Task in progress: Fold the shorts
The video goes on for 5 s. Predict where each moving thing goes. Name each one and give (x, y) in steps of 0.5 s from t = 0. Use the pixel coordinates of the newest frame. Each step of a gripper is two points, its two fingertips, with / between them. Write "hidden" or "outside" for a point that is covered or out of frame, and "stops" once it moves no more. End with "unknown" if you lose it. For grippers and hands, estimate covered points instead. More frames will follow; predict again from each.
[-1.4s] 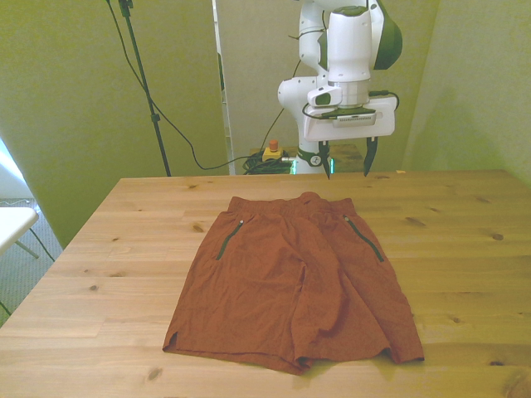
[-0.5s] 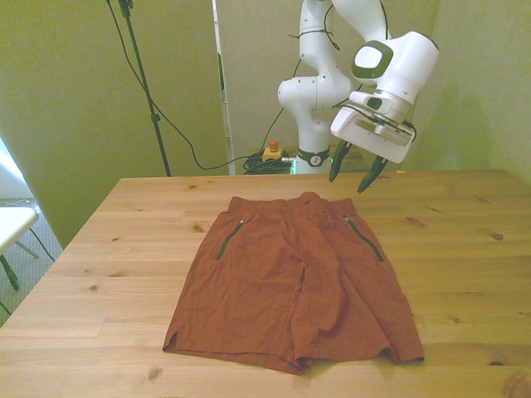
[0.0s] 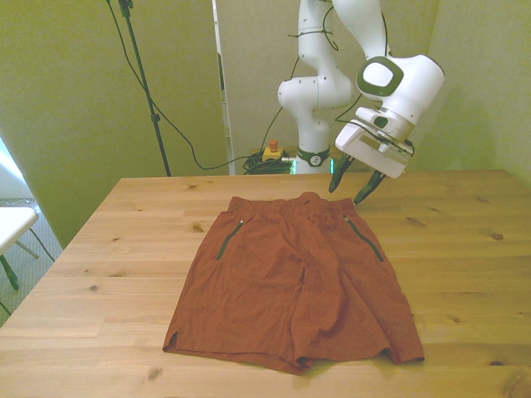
rust-orange shorts: (295, 286) (295, 286) (295, 286) (295, 286) (304, 279) (313, 268) (310, 262) (304, 256) (299, 251) stops
gripper: (333, 189)/(356, 199) (325, 192)/(347, 203) (330, 199)/(347, 206) (337, 205)/(345, 208) (350, 199)/(351, 199) (352, 180)/(352, 180) (355, 165)/(355, 165) (333, 141)/(333, 141) (289, 151)/(289, 151) (269, 174)/(269, 174) (262, 186)/(270, 187)

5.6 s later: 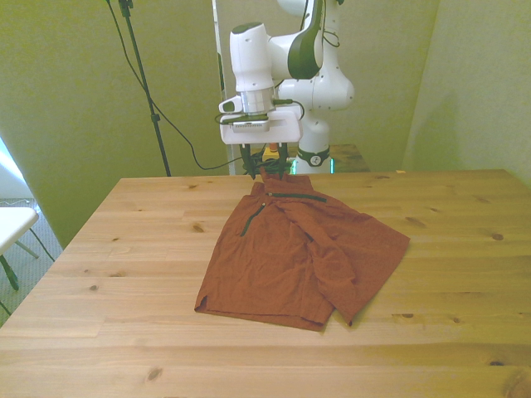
rust-orange shorts: (297, 253) (297, 253) (297, 253) (297, 253) (297, 253) (297, 253) (296, 253) (293, 254) (285, 257) (278, 260) (266, 266)
gripper: (256, 176)/(278, 176) (271, 153)/(305, 160) (359, 184)/(381, 199) (396, 212)/(415, 225) (383, 224)/(403, 237) (380, 232)/(399, 242) (385, 240)/(393, 244) (387, 242)/(387, 242) (324, 218)/(324, 218) (243, 223)/(243, 223) (201, 247)/(201, 247)

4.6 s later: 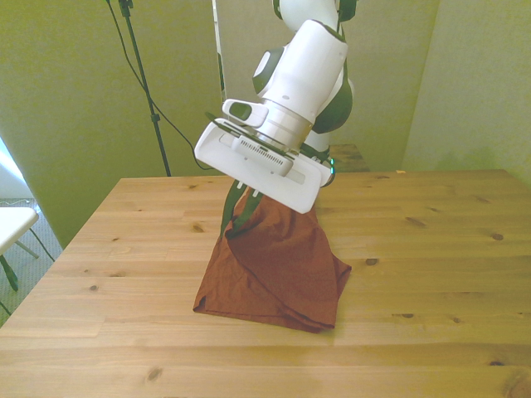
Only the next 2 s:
rust-orange shorts: (275, 260) (262, 268) (249, 276) (244, 279) (244, 279)
gripper: (229, 233)/(229, 233) (192, 253)/(192, 253) (155, 260)/(156, 260) (167, 249)/(184, 261) (293, 196)/(328, 197)

